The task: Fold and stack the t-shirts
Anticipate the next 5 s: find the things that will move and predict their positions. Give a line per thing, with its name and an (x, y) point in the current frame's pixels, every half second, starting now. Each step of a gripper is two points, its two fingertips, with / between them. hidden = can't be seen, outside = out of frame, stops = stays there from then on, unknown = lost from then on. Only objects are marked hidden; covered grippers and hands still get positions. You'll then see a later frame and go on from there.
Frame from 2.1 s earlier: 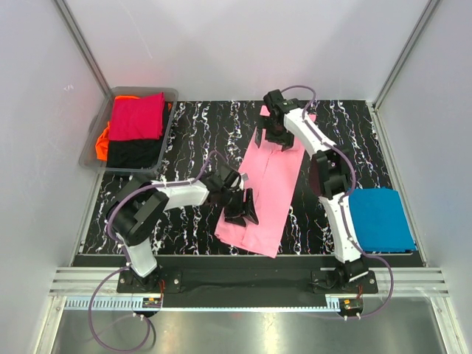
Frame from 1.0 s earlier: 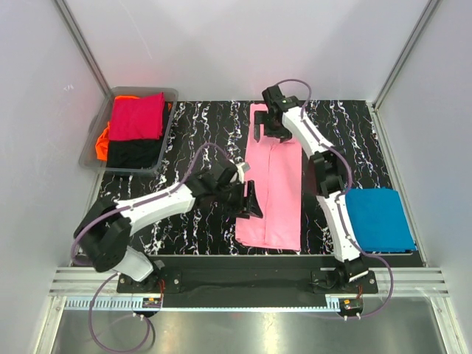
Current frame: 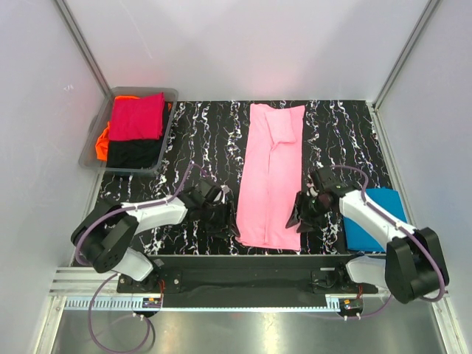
pink t-shirt: (271, 178) (271, 178) (271, 178) (271, 178) (271, 178) (270, 178) (264, 175) (261, 174) (261, 178) stops
robot's left gripper: (229, 237)/(239, 235) (232, 236)/(242, 232) (235, 238)/(244, 234) (236, 238)/(247, 234) (222, 227)/(235, 224) (216, 221)/(229, 219) (208, 216)/(220, 213) (209, 218)/(221, 212) (216, 229)/(227, 223) (219, 238)/(229, 233) (223, 239)/(231, 235)
robot's right gripper: (287, 226)/(297, 230) (294, 234)/(304, 241) (293, 236)/(303, 244) (287, 211)/(304, 223) (273, 158)/(293, 167) (265, 155)/(286, 161) (256, 152)/(276, 158) (253, 155)/(274, 159) (265, 178)/(288, 183) (281, 230)/(292, 236) (281, 238)/(292, 246)

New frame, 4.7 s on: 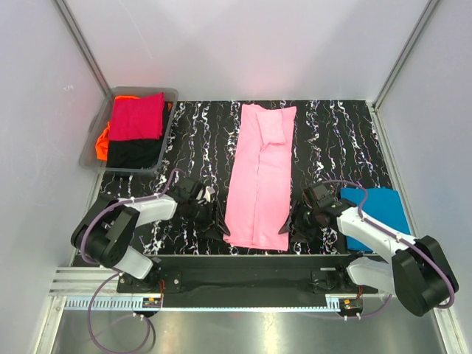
pink t-shirt: (261, 178) (261, 179) (262, 179) (262, 180) (263, 165) (263, 155) (263, 151) (263, 149) (263, 148) (263, 148) (261, 154)
robot's left gripper: (221, 238)/(230, 234) (225, 239)/(232, 235) (228, 239)/(231, 238) (232, 243)/(232, 243) (241, 195)/(241, 195) (241, 159)/(241, 159) (244, 147)/(244, 147) (241, 147)/(243, 145) (231, 138)/(237, 132) (244, 154)/(249, 151) (237, 180)/(241, 178)
robot's right gripper: (280, 232)/(291, 239) (281, 239)/(292, 246) (284, 242)/(288, 245) (286, 245)/(286, 245) (290, 203)/(290, 203) (289, 165)/(289, 165) (292, 154)/(292, 154) (290, 149)/(290, 149) (299, 129)/(305, 134) (289, 159)/(291, 161) (280, 184)/(281, 185)

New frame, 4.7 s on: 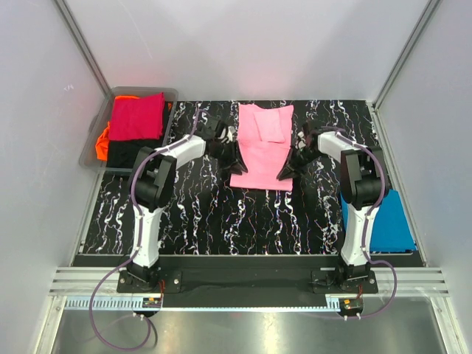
pink t-shirt: (263, 148) (260, 159) (256, 171) (253, 181) stops
robot's left gripper: (242, 173)/(247, 170) (235, 191)/(239, 190) (222, 210)/(233, 208) (224, 184)/(235, 183) (222, 182)/(234, 180) (228, 175)/(231, 174) (225, 176)/(225, 176) (216, 173)/(224, 170) (224, 175)/(227, 174) (218, 182)/(223, 181) (226, 179)/(229, 178)
robot's right gripper: (279, 178)/(280, 179) (282, 194)/(283, 194) (284, 202)/(292, 208) (280, 180)/(288, 185) (280, 178)/(286, 182) (280, 175)/(282, 176) (281, 173)/(281, 173) (281, 167)/(290, 171) (268, 185)/(271, 186) (274, 208)/(279, 210) (271, 200)/(274, 202)

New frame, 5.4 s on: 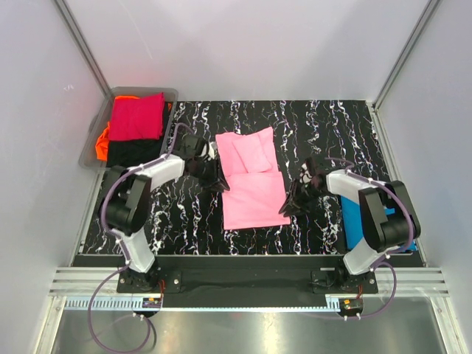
pink t-shirt: (251, 180) (251, 180) (251, 180) (251, 180) (251, 180) (251, 180) (251, 180) (252, 191) (252, 203) (251, 201) (249, 184)
robot's left gripper: (224, 190)/(229, 188) (230, 197)/(235, 195) (219, 206)/(227, 202) (216, 233)/(222, 223) (223, 233)/(226, 224) (223, 230)/(225, 224) (225, 226)/(225, 226) (221, 228)/(221, 228) (219, 250)/(219, 250) (217, 227)/(217, 227) (211, 177)/(211, 177)
robot's right gripper: (280, 212)/(284, 215) (271, 172)/(276, 177) (283, 177)/(296, 188) (290, 219)/(298, 231) (286, 217)/(292, 228) (283, 216)/(287, 225) (286, 222)/(286, 223) (287, 229)/(287, 229) (283, 251)/(283, 251) (277, 232)/(277, 232) (279, 184)/(279, 184)

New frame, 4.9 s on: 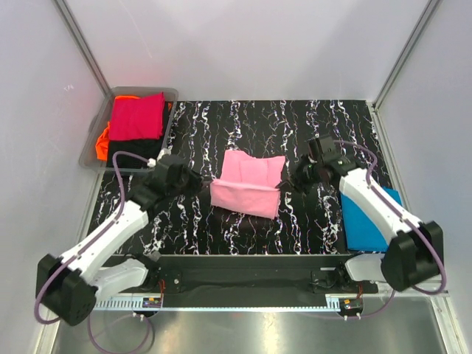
pink t-shirt: (249, 184) (249, 179) (250, 174) (251, 170) (251, 167) stops
robot's left gripper: (210, 180)/(210, 180) (218, 155)/(218, 155) (223, 146)/(223, 146) (227, 138)/(227, 138) (229, 136)/(229, 136) (225, 131)/(228, 127) (227, 124)/(231, 121) (235, 153)/(237, 150) (235, 161)/(237, 159) (229, 175)/(231, 173) (228, 165)/(231, 163)
robot's right gripper: (278, 188)/(278, 188) (282, 169)/(282, 169) (283, 160)/(283, 160) (283, 154)/(283, 154) (284, 153)/(284, 154) (287, 143)/(291, 148) (290, 139)/(293, 144) (272, 150)/(272, 150) (261, 138)/(263, 142) (249, 184)/(250, 185) (263, 177)/(264, 179)

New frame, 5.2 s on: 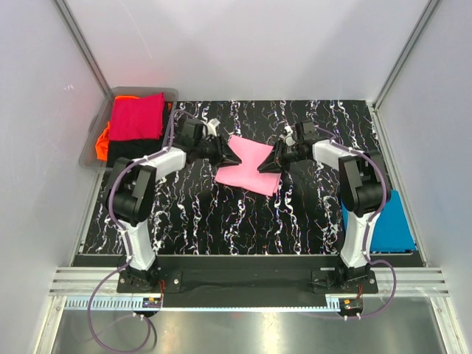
robot's left gripper: (239, 163)/(241, 161) (244, 177)/(246, 175) (239, 141)/(241, 138) (235, 138)/(238, 135) (228, 151)/(234, 147) (246, 199)/(252, 191) (254, 198)/(261, 187) (259, 195)/(262, 184) (260, 191)/(262, 186) (258, 188)/(258, 187) (262, 183)/(262, 182)
robot's right gripper: (259, 170)/(260, 172) (270, 175)/(271, 176) (268, 145)/(270, 149) (283, 143)/(286, 149) (299, 138)/(306, 150) (295, 171)/(304, 183) (295, 177)/(306, 189) (296, 176)/(306, 189) (294, 178)/(305, 191) (286, 175)/(297, 190) (274, 168)/(283, 183)

